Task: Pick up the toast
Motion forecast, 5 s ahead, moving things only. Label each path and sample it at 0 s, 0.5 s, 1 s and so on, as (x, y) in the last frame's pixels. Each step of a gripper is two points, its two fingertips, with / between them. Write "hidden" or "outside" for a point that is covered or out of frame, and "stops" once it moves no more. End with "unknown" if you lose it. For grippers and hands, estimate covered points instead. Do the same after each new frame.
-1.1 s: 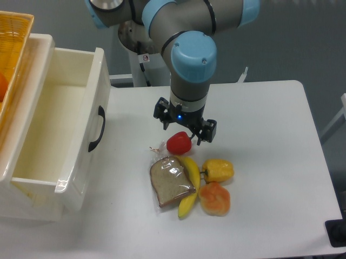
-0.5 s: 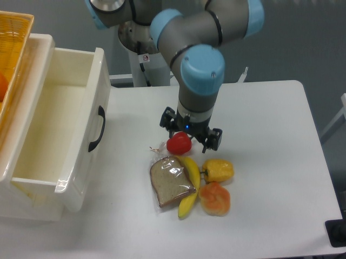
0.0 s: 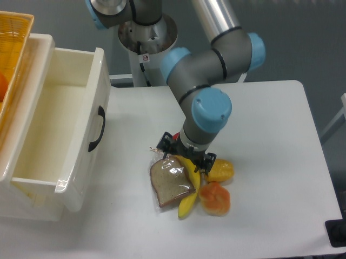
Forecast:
toast slice in clear plastic bag: (171, 181) (171, 181) (171, 181) (171, 181) (165, 182) (162, 182) stops
gripper: (195, 169)/(166, 156) (202, 176)/(175, 165) (203, 179)/(176, 171) (201, 180)/(174, 172) (193, 180)/(176, 175) (183, 178)/(183, 178) (187, 179)/(183, 178) (197, 179)/(167, 167) (188, 175)/(158, 169) (179, 155)/(151, 157) (179, 160)/(151, 161)

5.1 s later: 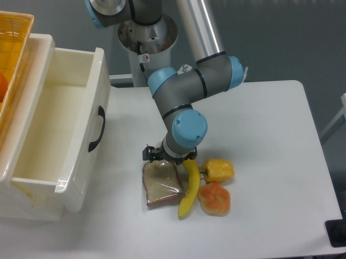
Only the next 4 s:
toast slice in clear plastic bag: (162, 182) (162, 182) (162, 182) (162, 182) (161, 183) (162, 185) (160, 181) (162, 167) (169, 151)
gripper: (179, 160)/(152, 160) (182, 162)/(155, 162) (183, 166)/(156, 166) (182, 168)/(157, 168) (170, 169)/(169, 169) (172, 170)/(172, 170) (171, 169)/(171, 169) (182, 153)/(182, 153) (187, 139)/(187, 139)

